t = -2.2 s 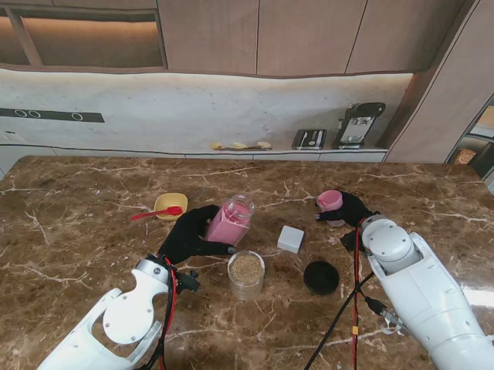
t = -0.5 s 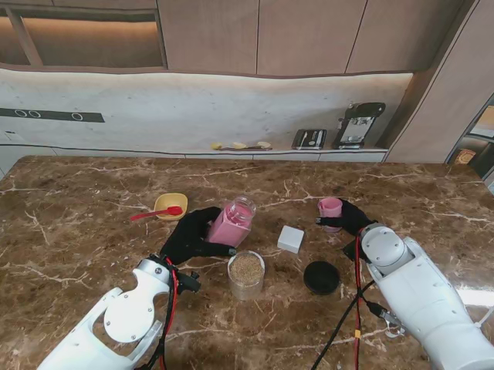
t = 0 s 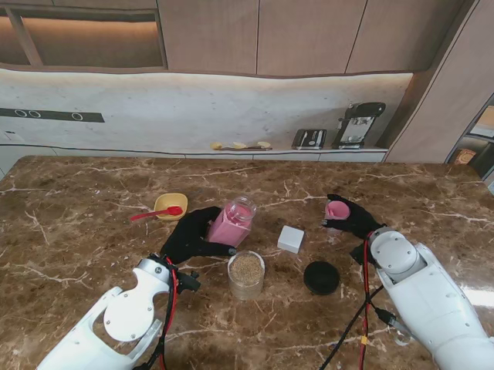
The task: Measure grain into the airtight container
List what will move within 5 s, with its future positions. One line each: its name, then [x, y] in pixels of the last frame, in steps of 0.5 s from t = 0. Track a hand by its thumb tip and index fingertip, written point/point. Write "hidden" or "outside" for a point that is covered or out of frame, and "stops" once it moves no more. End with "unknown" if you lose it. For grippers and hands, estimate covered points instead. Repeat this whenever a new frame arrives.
square jar of pink grain: [232, 225] [229, 226] [228, 223] [226, 221] [223, 222] stops
white square lid: [290, 239] [290, 239] [290, 239] [290, 239] [290, 239] [290, 239] [290, 239] [291, 239] [291, 236] [290, 230] [293, 200]
left robot hand: [235, 252]/[222, 209] [234, 253]/[219, 209] [233, 250]/[217, 207] [231, 248]/[214, 206] [228, 249]/[211, 206] [227, 250]/[210, 207] stops
right robot hand: [323, 223]/[327, 196] [331, 206]/[338, 173] [322, 212]/[315, 182] [311, 223]/[295, 195] [299, 243]/[282, 211] [291, 254]/[274, 221] [289, 255]/[276, 222] [289, 254]/[278, 225] [289, 251]/[278, 226] [287, 244]/[278, 221] [288, 216]/[282, 191]

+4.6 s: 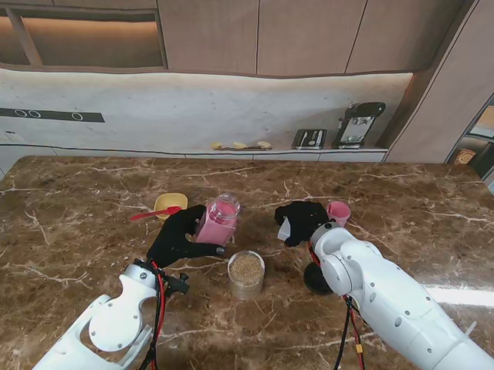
square jar of pink grain: [218, 223] [221, 224] [227, 226] [231, 229] [231, 230] [231, 230] [230, 230] stops
white square lid: [290, 229] [294, 197] [296, 176] [278, 187] [259, 196] [253, 202] [247, 209] [244, 212] [241, 215] [238, 211] [235, 211]
left robot hand: [224, 251]/[206, 207] [226, 252]/[210, 208] [231, 255]/[217, 210] [234, 257]/[221, 211] [235, 257]/[222, 211] [235, 257]/[223, 212] [235, 257]/[222, 212] [235, 257]/[222, 212] stops
right robot hand: [286, 243]/[278, 220] [289, 213]/[283, 188] [288, 191]/[283, 165] [271, 202]/[262, 176] [253, 213]/[240, 186] [249, 222]/[232, 195] [243, 229]/[225, 203] [241, 232]/[222, 206] [239, 234]/[219, 209] [229, 229]/[220, 202] [221, 225]/[219, 201]

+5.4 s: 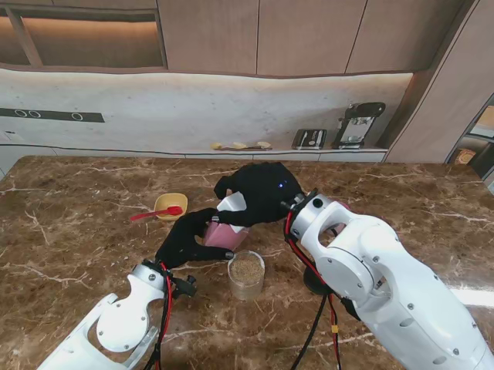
right robot hand: [213, 218]/[220, 197] [212, 215]/[211, 185] [219, 224]/[214, 191] [225, 228]/[213, 202] [219, 223]/[210, 204] [210, 212]/[212, 195] [219, 214]/[216, 189] [237, 227]/[219, 187] [248, 231]/[222, 191] [248, 223]/[218, 196] [249, 221]/[215, 200]

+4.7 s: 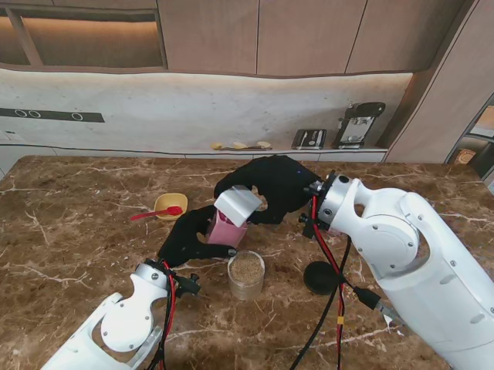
right robot hand: [248, 219]/[216, 196] [249, 222]/[215, 203] [245, 228]/[213, 205] [242, 229]/[212, 200] [240, 230]/[216, 198] [233, 229]/[219, 193] [238, 229]/[216, 193] [241, 225]/[211, 196] [242, 225]/[208, 200] [239, 228]/[207, 202] [235, 229]/[209, 200]

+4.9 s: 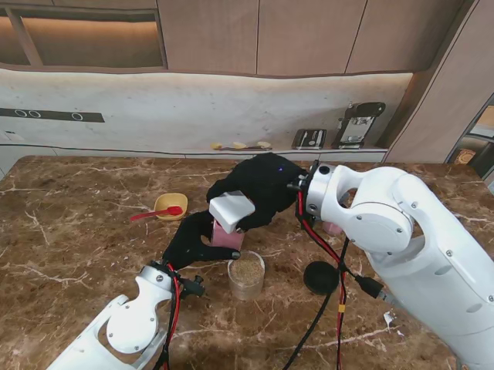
white square lid: [232, 211] [232, 209] [232, 206] [232, 203] [232, 201] [233, 202] stops
right robot hand: [237, 229]/[208, 201] [228, 228]/[214, 193] [222, 223]/[216, 189] [215, 217]/[219, 184] [210, 214]/[220, 181] [214, 220]/[213, 183] [213, 216]/[206, 174] [222, 210]/[203, 175] [251, 203]/[206, 194] [247, 218]/[212, 198] [220, 221]/[219, 186]

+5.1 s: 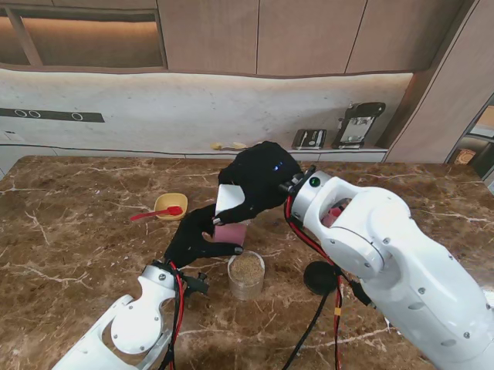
right robot hand: [214, 220]/[220, 183] [218, 215]/[206, 176] [246, 223]/[206, 193] [215, 222]/[220, 183] [235, 214]/[211, 195] [249, 212]/[205, 204] [220, 223]/[210, 192] [231, 215]/[205, 195] [249, 209]/[200, 198] [244, 219]/[201, 197] [227, 229]/[202, 202]

